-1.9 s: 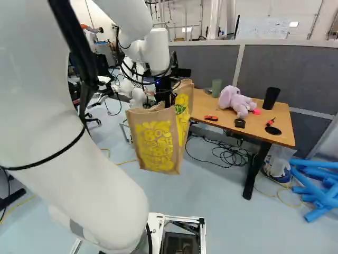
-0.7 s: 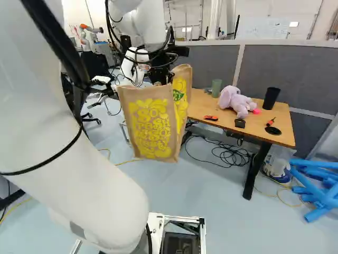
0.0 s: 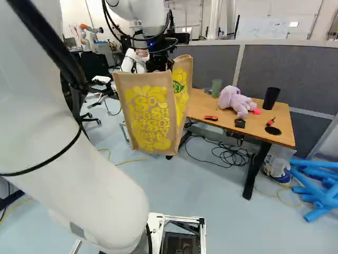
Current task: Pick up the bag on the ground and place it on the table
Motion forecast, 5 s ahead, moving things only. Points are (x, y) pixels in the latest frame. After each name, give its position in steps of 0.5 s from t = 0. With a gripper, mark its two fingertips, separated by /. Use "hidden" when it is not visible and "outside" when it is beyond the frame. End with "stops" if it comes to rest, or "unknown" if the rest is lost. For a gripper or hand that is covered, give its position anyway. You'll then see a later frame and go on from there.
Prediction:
brown tote bag with yellow print: (155, 108) (155, 108) (155, 108) (155, 108) (155, 108) (155, 108) (156, 107) (159, 105) (163, 101) (166, 99) (165, 96)
black gripper with orange fingertips: (160, 79)/(162, 79) (160, 78)/(162, 78) (160, 78)/(162, 78) (160, 78)/(162, 78) (160, 78)/(162, 78) (160, 78)/(162, 78) (160, 77)/(163, 77) (162, 76)/(165, 76) (166, 74)/(168, 74) stops

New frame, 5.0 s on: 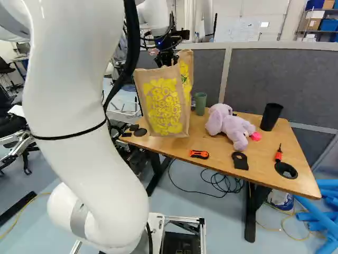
brown tote bag with yellow print: (165, 96) (163, 95) (165, 97) (166, 103) (164, 108) (161, 113) stops
black gripper with orange fingertips: (166, 72)/(169, 72) (164, 72)/(167, 72) (166, 76)/(168, 76) (166, 82)/(168, 82) (165, 89)/(167, 89) (163, 94)/(166, 94) (158, 98)/(173, 96) (154, 100)/(178, 98) (153, 97)/(178, 95) (153, 93)/(177, 91) (153, 89)/(177, 86)

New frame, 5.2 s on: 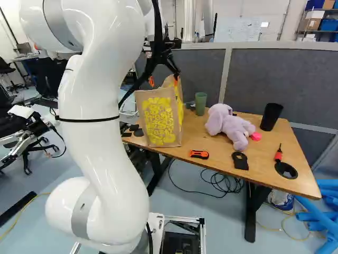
brown tote bag with yellow print: (161, 114) (161, 114) (162, 112) (163, 110) (165, 106) (167, 101) (170, 97) (172, 95) stops
black gripper with orange fingertips: (152, 87)/(176, 84) (151, 81)/(175, 79) stops

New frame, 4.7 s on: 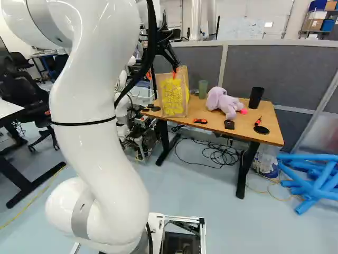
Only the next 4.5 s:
black gripper with orange fingertips: (150, 80)/(175, 78) (150, 83)/(175, 82) (150, 86)/(175, 86) (151, 90)/(175, 90) (151, 96)/(174, 96) (149, 100)/(174, 101) (148, 105)/(173, 106) (146, 110)/(172, 112) (145, 114)/(171, 116) (144, 118)/(170, 120)

